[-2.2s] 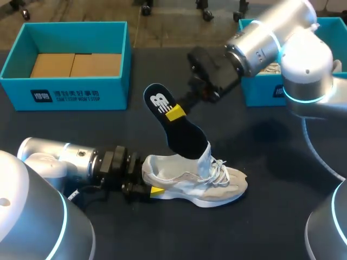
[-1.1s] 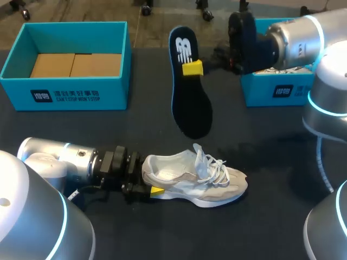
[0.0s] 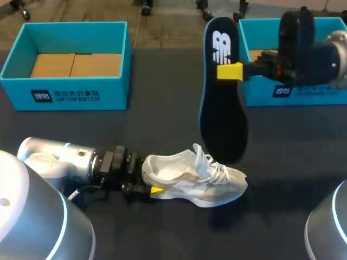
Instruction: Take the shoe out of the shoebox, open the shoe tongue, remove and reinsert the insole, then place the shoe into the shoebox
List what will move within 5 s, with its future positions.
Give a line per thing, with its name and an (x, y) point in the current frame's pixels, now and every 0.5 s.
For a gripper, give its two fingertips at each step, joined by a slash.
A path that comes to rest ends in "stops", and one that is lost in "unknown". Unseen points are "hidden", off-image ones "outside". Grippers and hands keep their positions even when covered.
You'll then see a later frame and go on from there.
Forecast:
black and blue insole: (223, 94) (244, 99) (250, 101) stops
robot's left gripper: (168, 168)/(164, 190) (168, 168)/(164, 190) (167, 166)/(164, 189) (158, 165)/(153, 190) (150, 161)/(146, 186) (141, 151)/(138, 176) (145, 152)/(141, 180) (146, 152)/(139, 179) (150, 150)/(142, 176) (153, 149)/(145, 176) (169, 140)/(163, 167)
robot's right gripper: (217, 73)/(216, 73) (239, 77)/(239, 77) (241, 80)/(241, 80) stops

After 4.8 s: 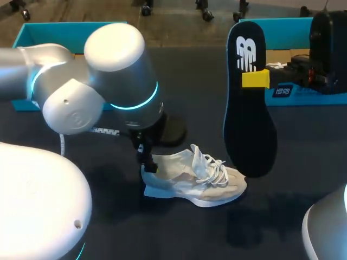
white and beige sneaker: (193, 179) (193, 179) (193, 179) (194, 178) (188, 174) (182, 170) (172, 171) (168, 177) (171, 182) (174, 183) (178, 185)
robot's left gripper: (163, 143)/(156, 170) (180, 139)/(176, 165) (186, 149)/(184, 167) (186, 158)/(185, 159) (189, 154)/(188, 155) (185, 151)/(183, 152) (180, 150)/(179, 151) (178, 158)/(177, 158) (182, 164)/(180, 164) (189, 169)/(187, 169) (205, 164)/(188, 166)

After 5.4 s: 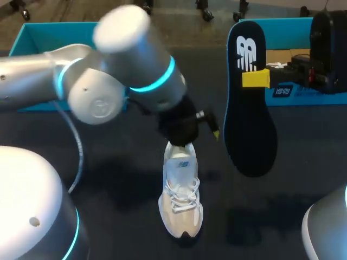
black and blue insole: (250, 102) (250, 102) (251, 101) (257, 91) (253, 75) (247, 74) (239, 75) (229, 72) (217, 75) (209, 79) (210, 79)
robot's left gripper: (214, 135)/(185, 145) (207, 103)/(181, 122) (196, 86)/(179, 108) (178, 66)/(175, 91) (170, 63)/(175, 88) (170, 63)/(176, 88) (170, 63)/(176, 88) (177, 61)/(182, 86) (186, 62)/(187, 86) (198, 62)/(197, 82) (203, 65)/(202, 75)
robot's right gripper: (242, 81)/(242, 81) (242, 81)/(242, 81) (242, 81)/(242, 81) (253, 66)/(252, 66) (244, 47)/(243, 47) (240, 47)/(239, 47) (234, 45)/(233, 45) (212, 47)/(212, 48) (201, 56)/(201, 56) (197, 55)/(197, 55) (197, 54)/(197, 55)

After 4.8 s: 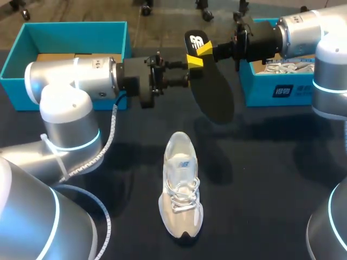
black and blue insole: (210, 79) (209, 79) (208, 79) (208, 79) (190, 70) (172, 62) (170, 62) (171, 65) (174, 73) (178, 87) (188, 93)
robot's left gripper: (202, 64)/(202, 76) (203, 66)/(203, 73) (205, 69)/(205, 70) (200, 72)/(200, 74) (181, 73)/(181, 75) (169, 64)/(169, 66) (168, 67)/(168, 69) (168, 70)/(168, 71) (168, 71)/(168, 71) (175, 81)/(175, 80) (185, 85)/(185, 83)
robot's right gripper: (197, 54)/(197, 55) (197, 54)/(197, 55) (197, 54)/(197, 55) (202, 47)/(202, 59) (215, 44)/(215, 71) (215, 45)/(215, 71) (215, 45)/(215, 71) (215, 45)/(215, 71) (215, 45)/(215, 71) (215, 45)/(215, 71) (211, 46)/(217, 71)

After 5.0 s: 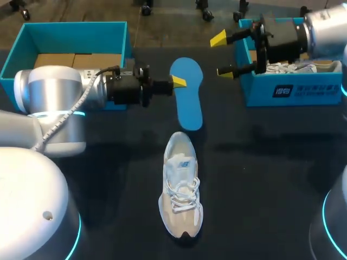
black and blue insole: (188, 93) (189, 93) (189, 93) (189, 93) (189, 93) (189, 93) (189, 93) (182, 85) (174, 71) (167, 56) (161, 44)
robot's left gripper: (185, 85)/(185, 83) (187, 84)/(187, 83) (187, 84)/(187, 83) (187, 84)/(187, 83) (187, 84)/(187, 83) (187, 84)/(187, 83) (187, 84)/(187, 83) (180, 79)/(180, 78) (172, 60)/(172, 60) (164, 52)/(164, 52) (156, 51)/(156, 53)
robot's right gripper: (211, 46)/(217, 71) (196, 23)/(215, 49) (178, 21)/(210, 41) (162, 41)/(200, 50) (165, 44)/(202, 53) (184, 47)/(215, 65) (191, 50)/(211, 75) (199, 50)/(207, 80) (206, 53)/(205, 83) stops

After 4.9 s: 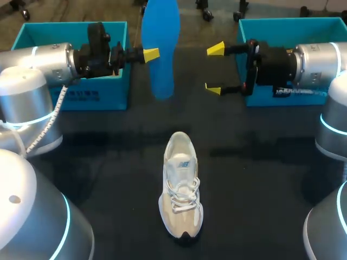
black and blue insole: (161, 44) (160, 43) (162, 51) (165, 61) (173, 66) (182, 68) (184, 69) (186, 68) (191, 68) (195, 68) (198, 68)
robot's left gripper: (158, 51)/(158, 52) (156, 53)/(156, 54) (157, 55)/(157, 57) (160, 59)/(160, 61) (170, 59)/(170, 61) (178, 63)/(178, 65) (180, 63)/(180, 65) (182, 62)/(182, 64) (183, 62)/(183, 63) (171, 59)/(169, 75) (165, 57)/(155, 86)
robot's right gripper: (207, 55)/(206, 85) (207, 55)/(206, 84) (207, 55)/(206, 85) (207, 54)/(205, 84) (204, 55)/(203, 86) (188, 61)/(190, 82) (185, 67)/(186, 79) (184, 69)/(185, 77) (184, 72)/(184, 73) (193, 73)/(193, 74) (196, 72)/(196, 73)

